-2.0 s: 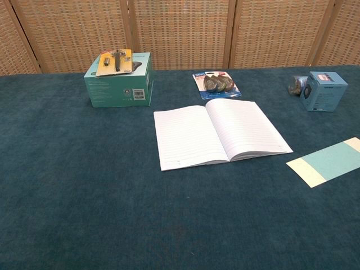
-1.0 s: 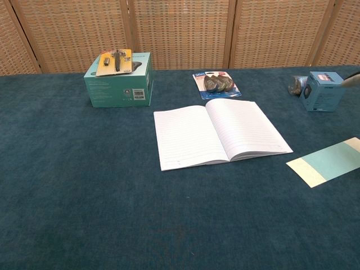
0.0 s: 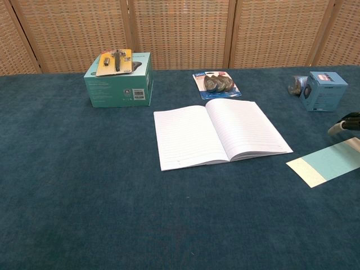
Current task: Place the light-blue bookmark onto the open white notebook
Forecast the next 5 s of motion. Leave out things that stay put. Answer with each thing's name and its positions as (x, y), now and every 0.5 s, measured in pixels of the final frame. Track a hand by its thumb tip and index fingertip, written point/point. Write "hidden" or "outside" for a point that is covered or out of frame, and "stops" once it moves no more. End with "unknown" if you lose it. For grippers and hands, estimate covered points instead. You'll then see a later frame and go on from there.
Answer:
light-blue bookmark with cream ends: (334, 161) (337, 162) (351, 167) (358, 173) stops
silver five-fingered robot hand: (359, 161)/(329, 133) (359, 170)/(337, 142) (359, 177)/(355, 147) outside outside (359, 173)/(343, 141) (359, 182)/(335, 149) (359, 187)/(334, 155) (359, 190)/(333, 158) (359, 189)/(334, 159) (359, 186)/(336, 157)

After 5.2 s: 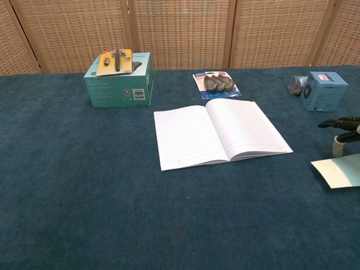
light-blue bookmark with cream ends: (359, 169) (358, 138) (306, 70) (218, 54) (185, 69) (186, 91) (199, 110) (202, 129) (201, 136) stops
silver five-fingered robot hand: (359, 185)/(337, 156) (359, 154)/(337, 125) (322, 87)/(281, 61) (237, 66)/(193, 60) (202, 84)/(162, 91) (203, 106)/(168, 119) (216, 122)/(182, 137) (221, 122)/(176, 137) (228, 101)/(184, 106) (236, 86)/(199, 81) (242, 107)/(213, 105)

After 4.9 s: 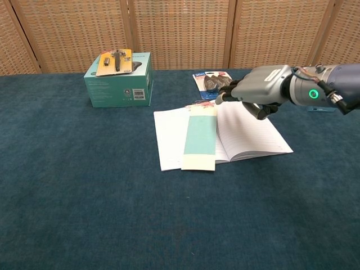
light-blue bookmark with cream ends: (201, 136) (201, 136) (200, 136) (197, 138) (196, 139) (190, 142) (190, 142) (190, 142) (192, 141) (198, 136) (205, 132)
silver five-fingered robot hand: (245, 105)/(216, 103) (234, 114)/(206, 112) (239, 120)/(213, 119) (232, 123)/(206, 120) (225, 124)/(198, 120) (217, 125)/(189, 121) (217, 124)/(185, 119) (221, 147)/(183, 146) (225, 166)/(186, 165) (235, 164)/(195, 161) (248, 158)/(207, 156)

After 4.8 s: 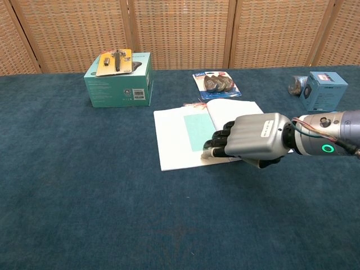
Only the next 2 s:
silver five-fingered robot hand: (242, 159)/(202, 157) (256, 155)/(214, 154) (258, 155)/(215, 153) (251, 134)/(209, 131) (359, 45)/(343, 32)

